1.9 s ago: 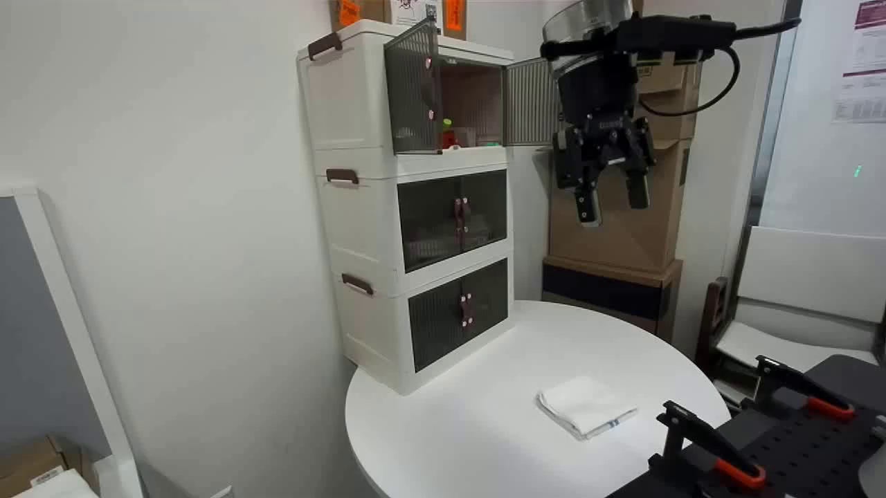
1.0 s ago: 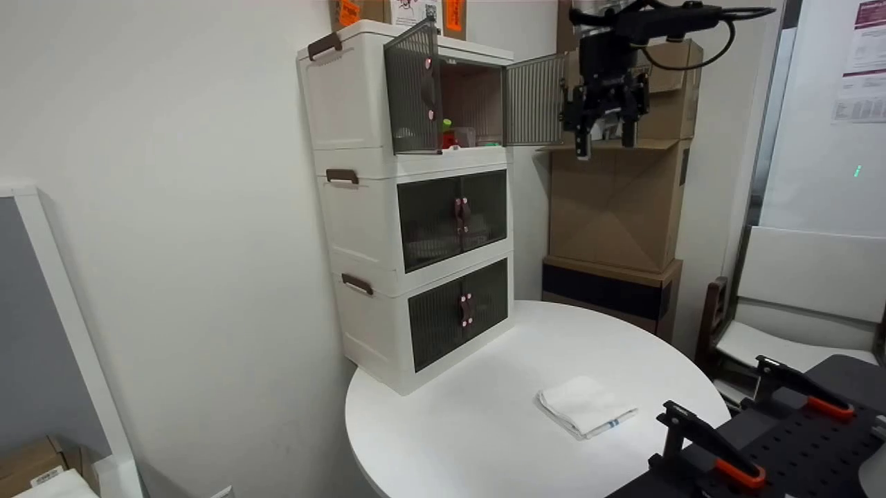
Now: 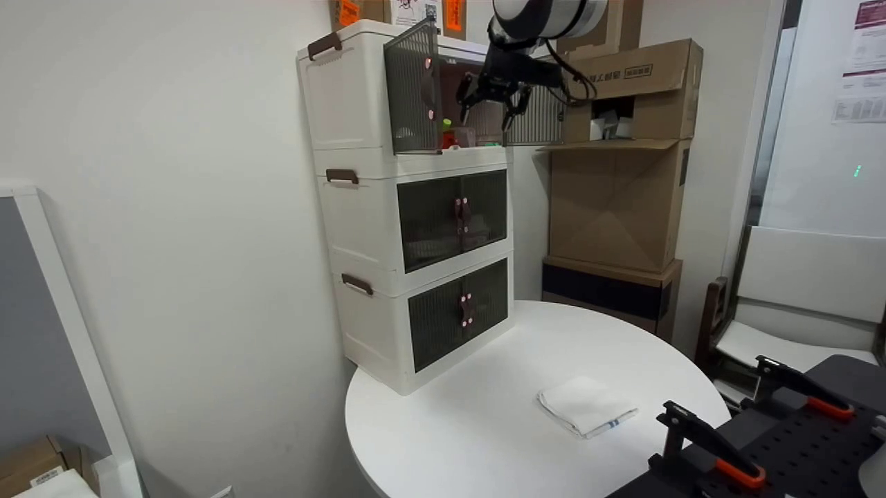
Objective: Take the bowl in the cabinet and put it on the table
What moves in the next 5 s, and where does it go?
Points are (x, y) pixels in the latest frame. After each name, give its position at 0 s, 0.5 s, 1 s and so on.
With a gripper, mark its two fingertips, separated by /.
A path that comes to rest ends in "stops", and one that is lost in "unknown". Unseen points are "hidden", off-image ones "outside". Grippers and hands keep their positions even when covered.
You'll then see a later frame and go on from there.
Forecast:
metal bowl with food items: hidden hidden hidden hidden hidden hidden (433, 105) (481, 128) (524, 196) (560, 269) (588, 303)
gripper: (502, 129)/(465, 124) (466, 128)/(432, 116) (443, 145)/(411, 132) (433, 147)/(417, 140) (427, 145)/(424, 143) (439, 116)/(435, 114) (465, 102)/(462, 100) (517, 109)/(513, 108) (557, 181)/(553, 180) (594, 253)/(590, 253) (604, 262)/(601, 262)

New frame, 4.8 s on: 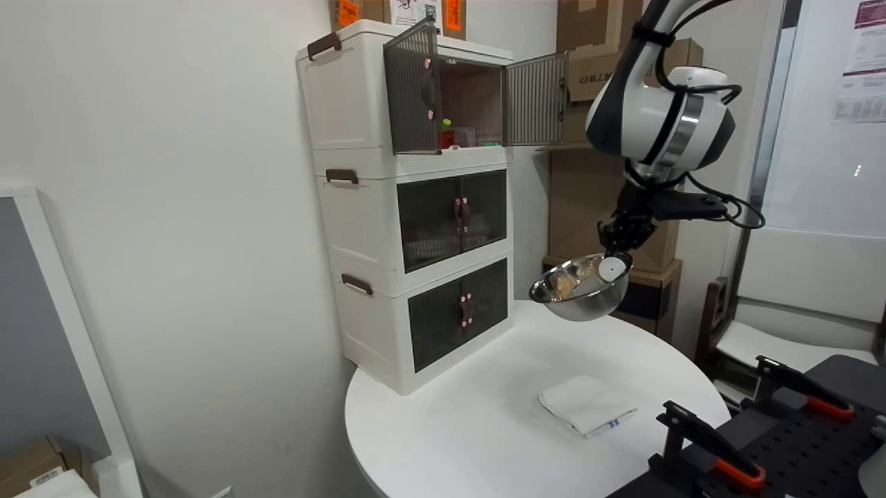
metal bowl with food items: (581, 288) (597, 325) (613, 362) (609, 364) (596, 354) (580, 347) (570, 344) (573, 346) (580, 347) stops
gripper: (610, 264)/(606, 264) (607, 277)/(604, 278) (635, 339)/(632, 340) (626, 346)/(624, 347) (618, 340)/(616, 341) (595, 326)/(593, 326) (587, 318)/(578, 321) (594, 320)/(577, 323) (619, 330)/(592, 333) (624, 325)/(596, 328) (612, 322)/(589, 330)

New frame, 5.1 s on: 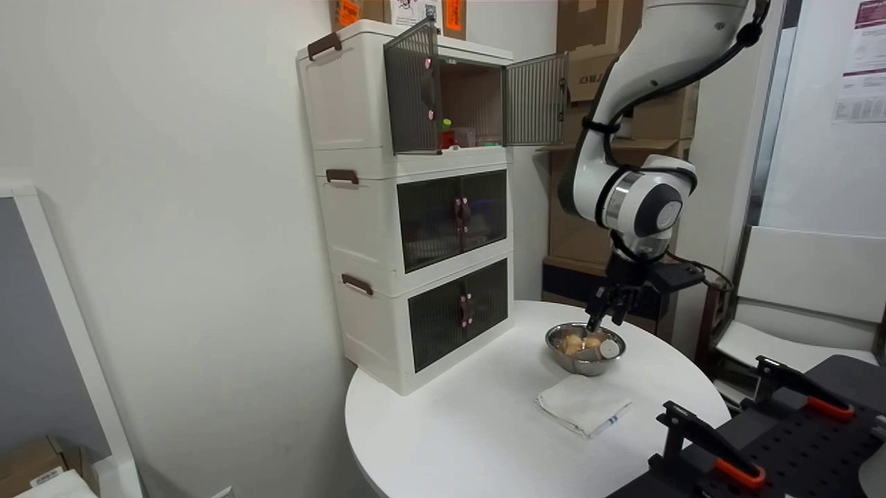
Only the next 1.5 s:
gripper: (614, 323)/(591, 332) (606, 271)/(578, 277) (599, 241)/(573, 247) (585, 154)/(557, 151)

